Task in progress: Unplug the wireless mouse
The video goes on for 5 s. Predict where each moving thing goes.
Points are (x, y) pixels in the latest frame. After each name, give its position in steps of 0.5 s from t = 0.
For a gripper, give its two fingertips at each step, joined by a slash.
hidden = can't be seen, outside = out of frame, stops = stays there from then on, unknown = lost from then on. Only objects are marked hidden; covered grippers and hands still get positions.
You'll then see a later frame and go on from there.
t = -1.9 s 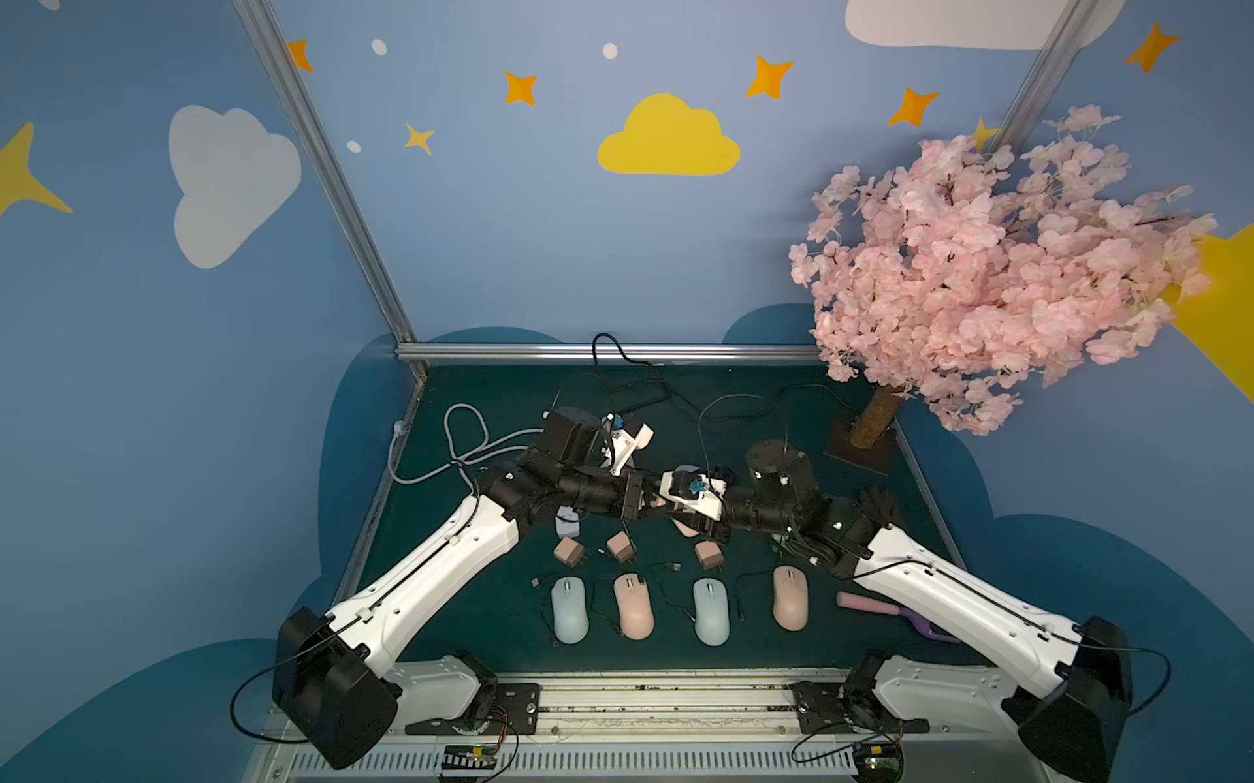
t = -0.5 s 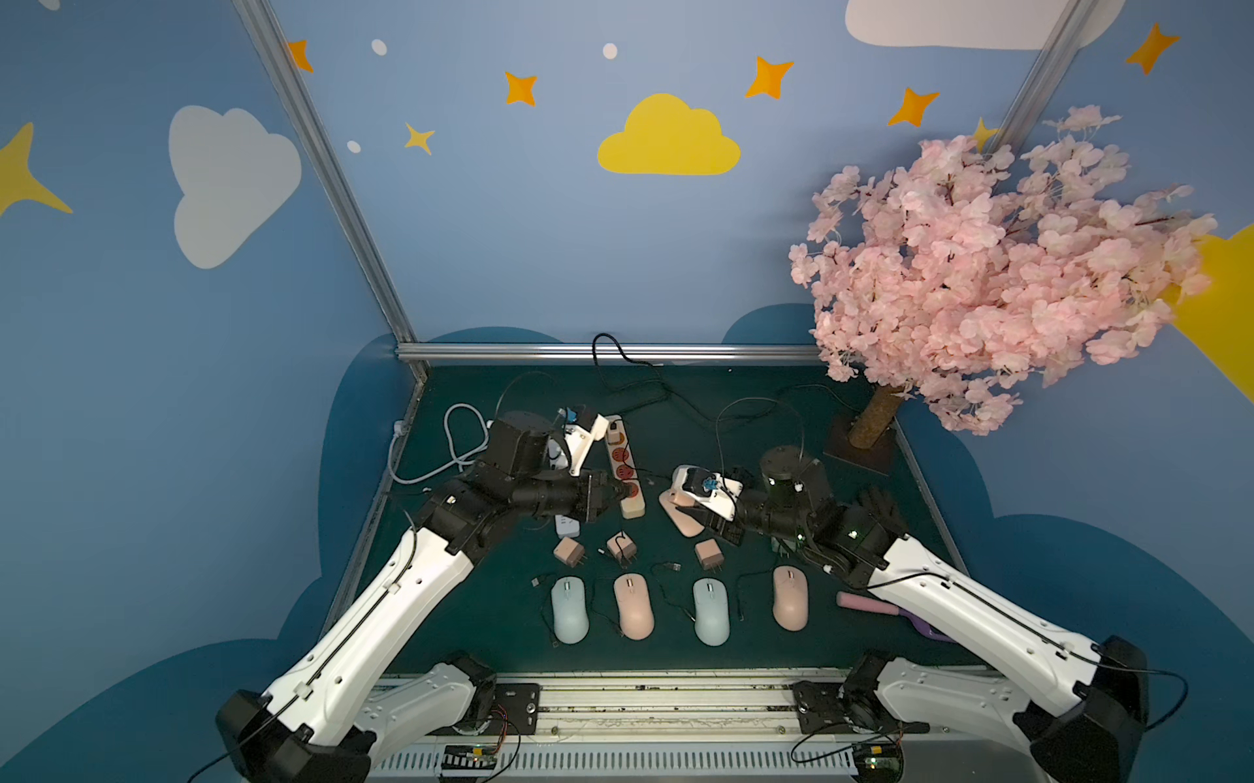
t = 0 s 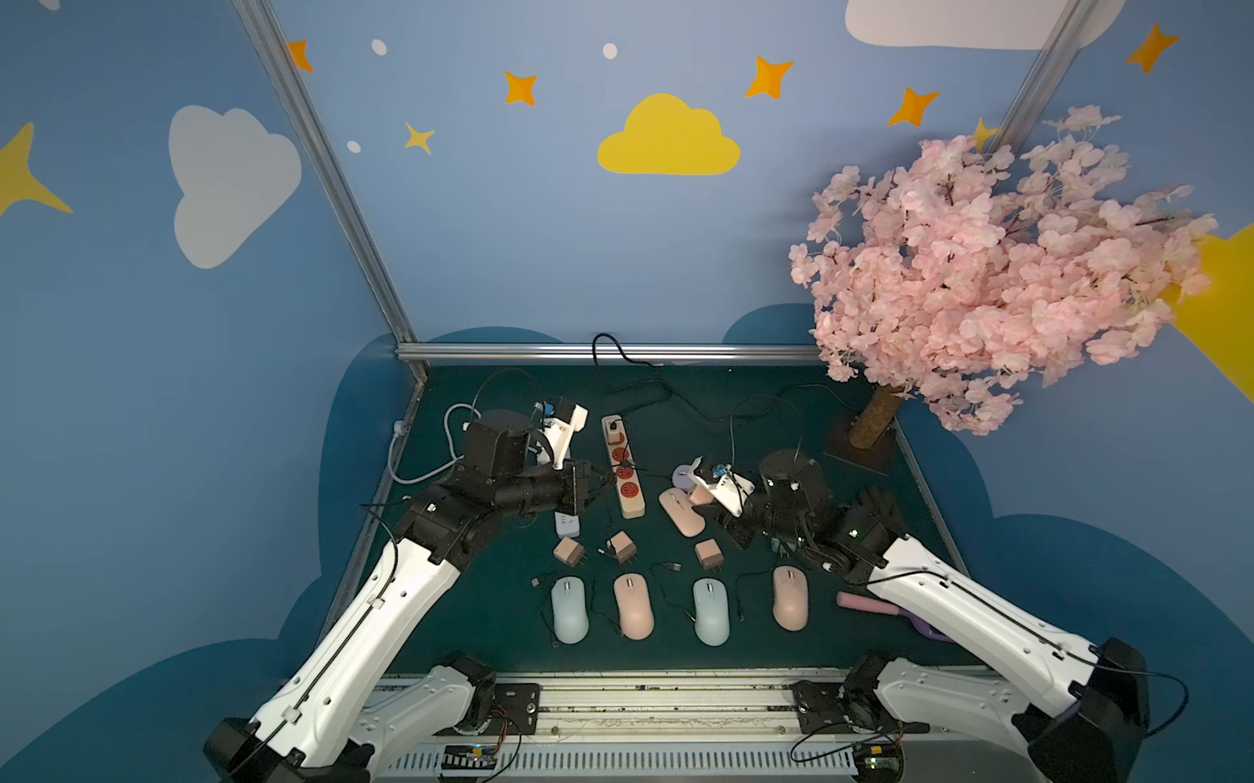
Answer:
pink cube charger: (701, 495) (727, 489) (735, 494) (737, 500) (739, 505) (739, 505) (737, 509) (735, 513) (735, 525) hidden hidden
thin black USB cable: (631, 472) (656, 470) (661, 472) (662, 477) (662, 482) (662, 482) (652, 484) stops
robot's left gripper: (614, 478)/(614, 478) (654, 473)/(654, 473) (688, 472)/(688, 472) (668, 481)/(669, 481) (659, 496)/(659, 496) (650, 501)/(650, 501) (631, 496)/(631, 496) (632, 489)/(645, 487) (623, 489)/(652, 483) (613, 496)/(642, 492) (584, 506)/(614, 500)
robot's right gripper: (696, 505)/(708, 486) (718, 500)/(736, 493) (734, 507)/(753, 501) (734, 509)/(752, 503) (730, 512)/(748, 506) (731, 513)/(749, 506) (729, 516)/(747, 510) (728, 520)/(746, 513) (729, 532)/(746, 527) (722, 522)/(740, 517) (716, 521)/(732, 516)

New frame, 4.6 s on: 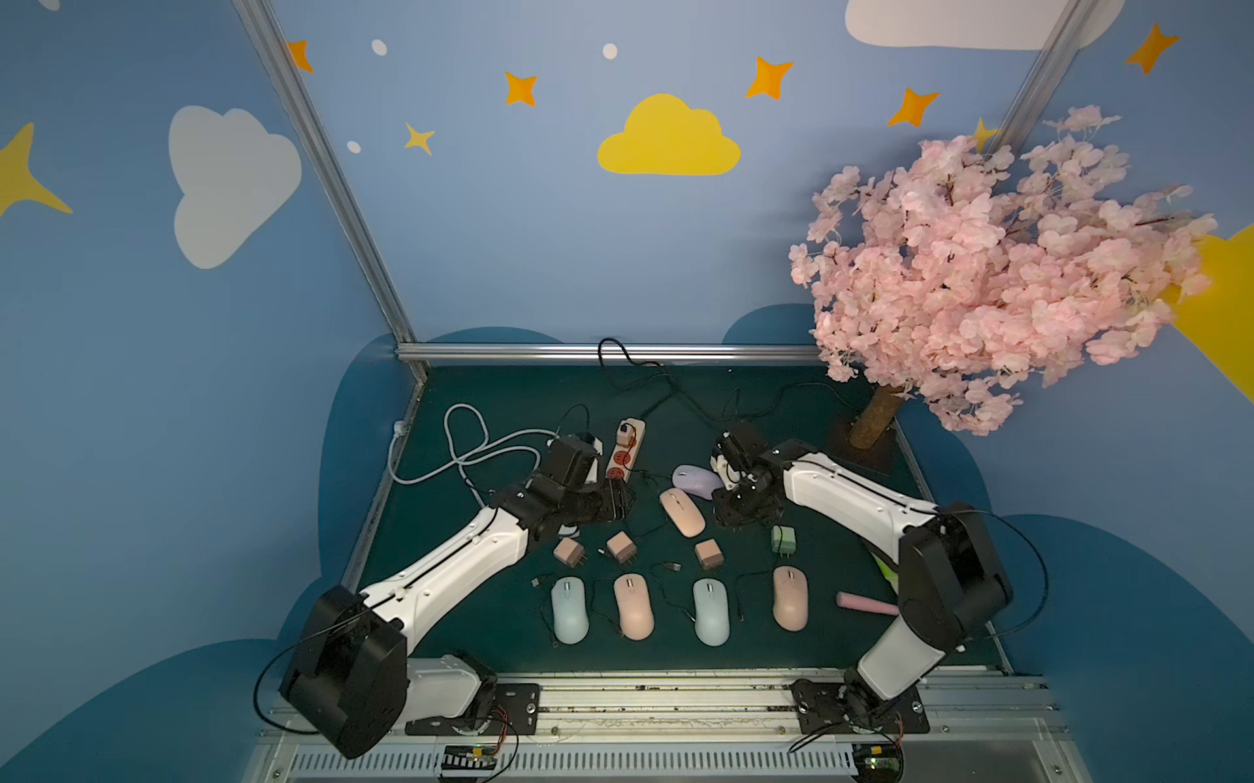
lavender wireless mouse: (698, 480) (696, 476) (694, 472) hidden hidden (682, 446) stops
robot's left gripper: (604, 502)/(633, 497) (584, 507)/(613, 501) (582, 506)/(611, 500) (576, 512)/(605, 506) (570, 514)/(601, 506) (583, 498)/(612, 491) (602, 476)/(628, 471) (612, 437)/(638, 435) (606, 439)/(631, 436) stops
robot's right gripper: (718, 519)/(736, 515) (716, 524)/(733, 518) (696, 498)/(711, 493) (664, 477)/(678, 473) (655, 480)/(672, 475) (672, 463)/(691, 451) (680, 456)/(703, 428) (678, 452)/(693, 424) (675, 451)/(687, 424) (678, 454)/(687, 432) (681, 451)/(687, 435)

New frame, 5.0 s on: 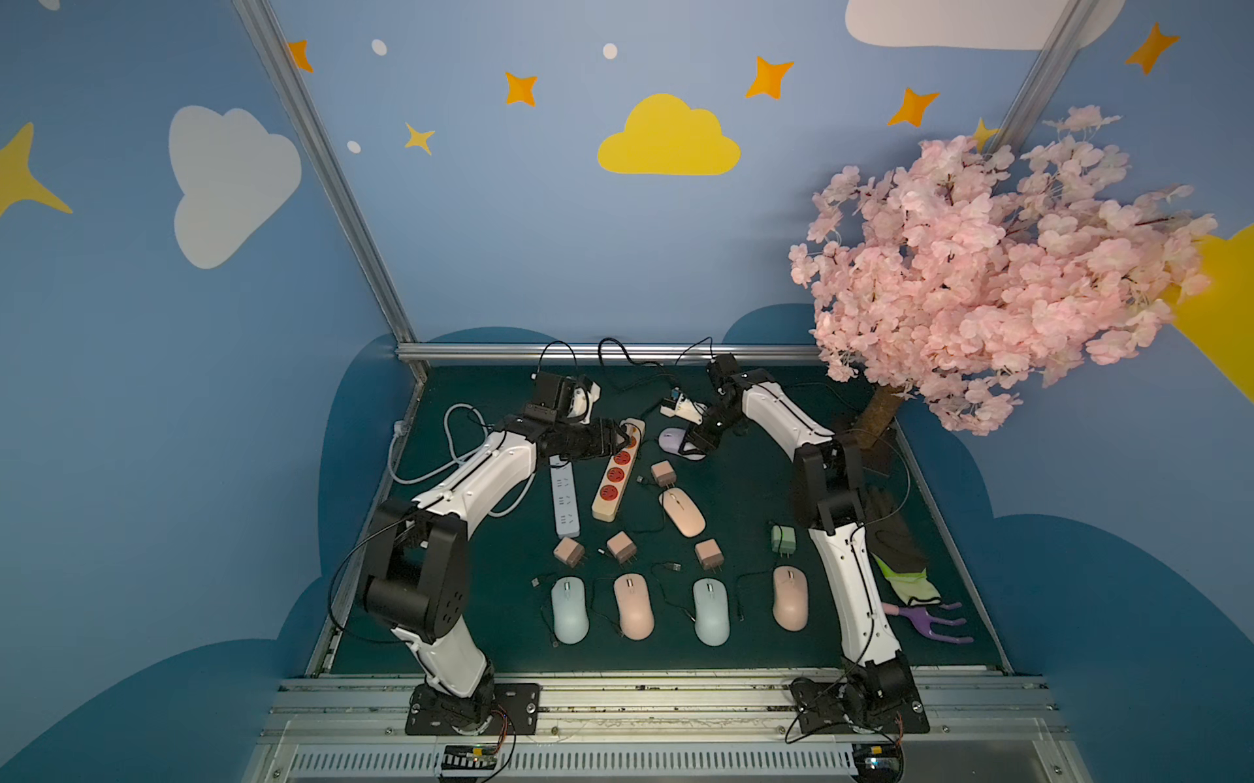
lavender wireless mouse: (682, 442) (696, 456) (710, 469) (714, 470) (715, 467) (710, 457) (706, 490) (703, 499) stops
thin black USB cable: (643, 464) (650, 465) (657, 466) (659, 464) (660, 463) (660, 454) (665, 462) stops
robot's left gripper: (603, 445)/(627, 441) (576, 462)/(604, 456) (575, 469)/(603, 463) (575, 470)/(603, 464) (572, 470)/(601, 464) (586, 473)/(616, 463) (637, 483)/(658, 466) (665, 474)/(680, 456) (673, 459)/(685, 445) stops
robot's right gripper: (681, 451)/(687, 435) (705, 475)/(718, 458) (704, 480)/(720, 461) (703, 480)/(717, 461) (705, 477)/(717, 461) (695, 454)/(712, 442) (694, 496)/(713, 486) (689, 499)/(708, 488) stops

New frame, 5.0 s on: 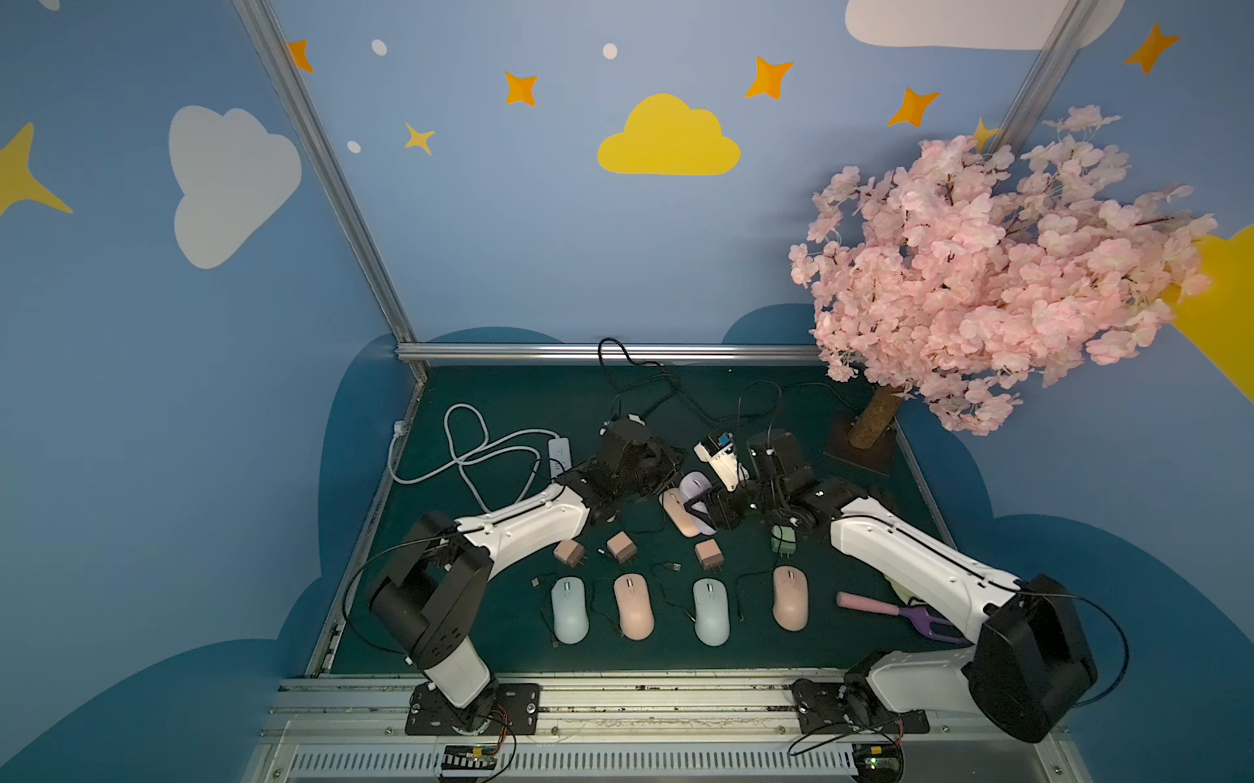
lavender wireless mouse: (699, 501) (699, 506) (698, 510) (704, 509) (720, 500) (735, 491) stops
thin black USB cable: (670, 458) (663, 455) (657, 452) (649, 456) (642, 469) (634, 483) (626, 496) (619, 506) (613, 516) stops
robot's left gripper: (682, 457)/(686, 453) (681, 458)/(681, 458) (672, 453)/(672, 453) (660, 433)/(661, 433) (651, 467)/(651, 467) (626, 487)/(626, 487) (623, 493)/(623, 493) (611, 498)/(613, 497) (577, 485)/(606, 485) (603, 439)/(635, 445) (619, 420)/(642, 430)
robot's right gripper: (687, 505)/(705, 491) (687, 506)/(704, 491) (680, 505)/(697, 489) (690, 520)/(708, 505) (705, 507)/(727, 498) (725, 487)/(748, 483) (727, 483)/(750, 481) (720, 487)/(758, 484) (701, 486)/(744, 477) (711, 499)/(752, 491) (717, 500)/(755, 491)

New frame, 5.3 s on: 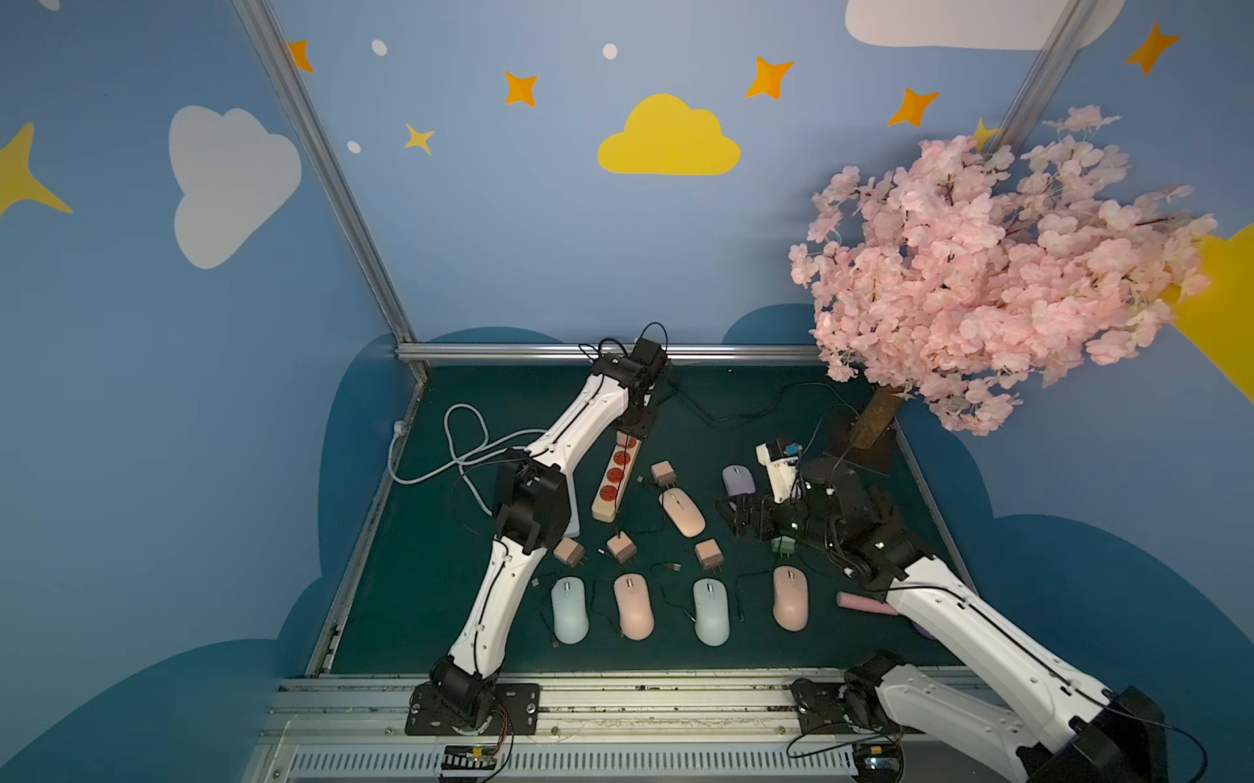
pink cube charger: (627, 435) (627, 435) (625, 435) (622, 434) (612, 432) (606, 431) stops
robot's left gripper: (616, 423)/(638, 433) (615, 432)/(632, 440) (619, 434)/(629, 438) (612, 431)/(621, 432) (604, 432)/(612, 430) (599, 432)/(607, 429) stops
robot's right gripper: (717, 502)/(754, 493) (714, 504)/(750, 497) (713, 506)/(748, 498) (679, 470)/(712, 476) (637, 447)/(660, 455) (619, 439)/(640, 446) (616, 455)/(633, 461) (611, 458)/(623, 463) stops

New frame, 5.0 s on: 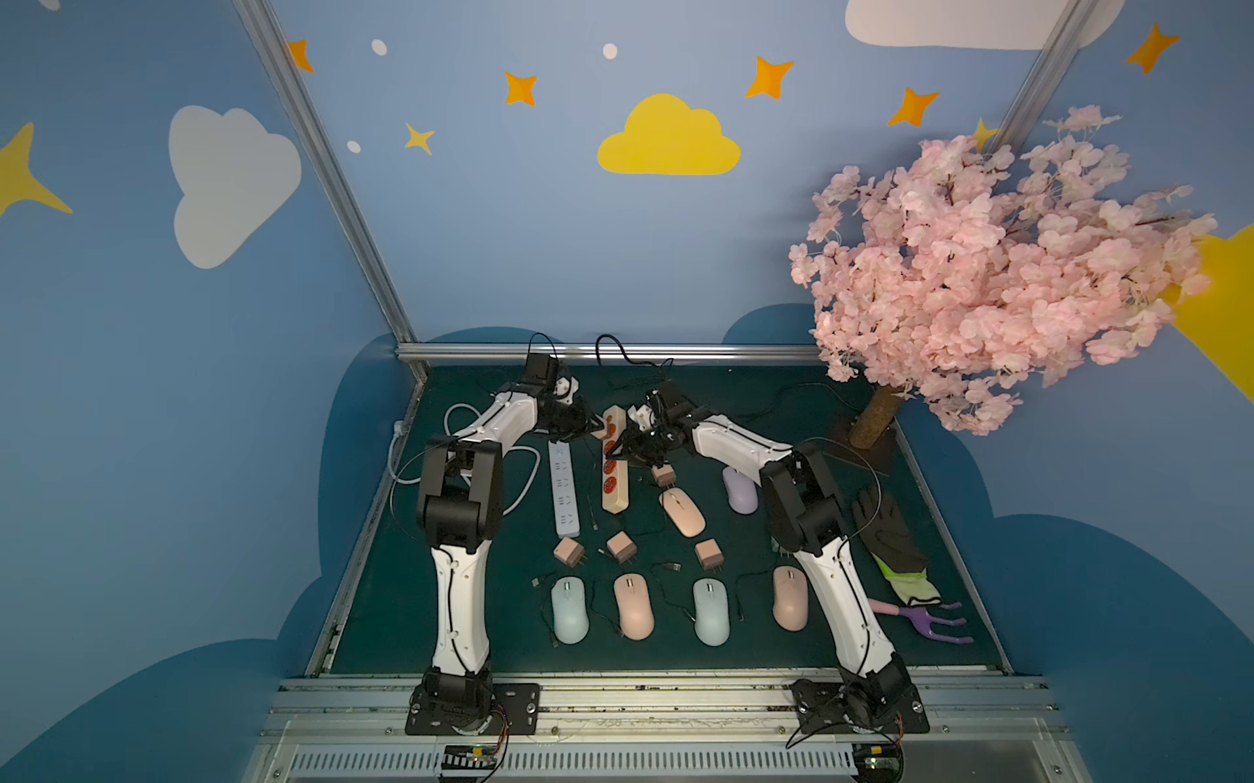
pink cube charger: (598, 429) (596, 429) (594, 429) (590, 427) (587, 421) (581, 408) (569, 394) (558, 406) (563, 422) (601, 433) (641, 442)
robot's left gripper: (592, 430)/(600, 426) (590, 431)/(598, 427) (587, 430)/(596, 426) (586, 428)/(595, 426) (579, 428)/(587, 425) (572, 410)/(580, 406) (562, 396)/(571, 392) (550, 410)/(559, 407) (554, 428)/(563, 425) (606, 442)/(615, 441) (634, 446)/(641, 447)
robot's right gripper: (610, 455)/(619, 460) (609, 456)/(618, 461) (607, 456)/(615, 460) (604, 456)/(613, 460) (600, 454)/(609, 458) (614, 458)/(623, 463) (601, 452)/(610, 457) (588, 451)/(604, 460) (609, 439)/(632, 443) (658, 442)/(689, 427) (673, 470)/(696, 424)

